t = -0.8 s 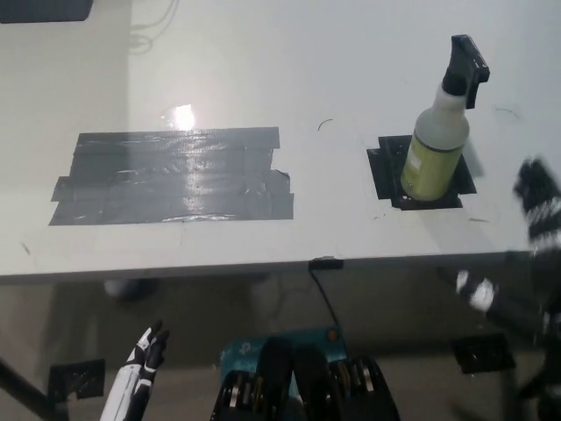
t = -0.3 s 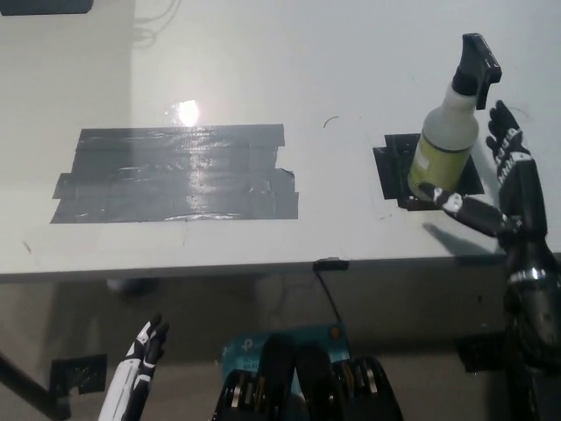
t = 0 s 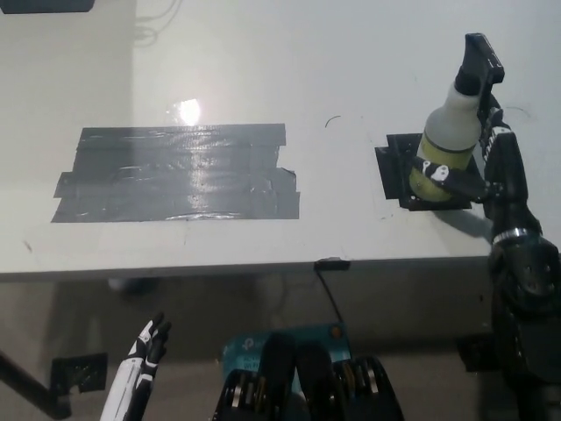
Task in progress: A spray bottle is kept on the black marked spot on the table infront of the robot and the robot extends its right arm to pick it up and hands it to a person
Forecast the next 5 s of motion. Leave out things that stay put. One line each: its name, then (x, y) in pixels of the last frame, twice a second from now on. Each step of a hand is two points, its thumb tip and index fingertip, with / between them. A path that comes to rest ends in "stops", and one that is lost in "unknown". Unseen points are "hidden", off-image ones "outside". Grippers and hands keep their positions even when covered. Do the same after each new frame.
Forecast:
spray bottle with green label: (448, 131) (448, 131) (452, 118) (443, 125) (408, 95) (322, 127) (302, 121) (275, 11) hidden hidden hidden
left robot hand: (169, 323)/(162, 313) (174, 325)/(167, 315) (174, 324)/(167, 313) (174, 323)/(168, 312) (176, 325)/(169, 315) (175, 324)/(168, 313) (174, 313)/(169, 303) (180, 307)/(174, 296) (180, 308)/(174, 298) (180, 312)/(174, 302) (181, 321)/(174, 310)
right robot hand: (412, 160)/(489, 95) (414, 170)/(476, 111) (416, 158)/(458, 121) (406, 166)/(447, 126) (359, 139)/(419, 107) (288, 174)/(337, 143) (275, 158)/(319, 121) (273, 130)/(308, 75) (352, 228)/(400, 133) (410, 323)/(464, 204) (388, 392)/(425, 303)
human hand: outside outside outside outside outside (290, 12)/(309, 4) (287, 40)/(316, 60) outside outside outside outside

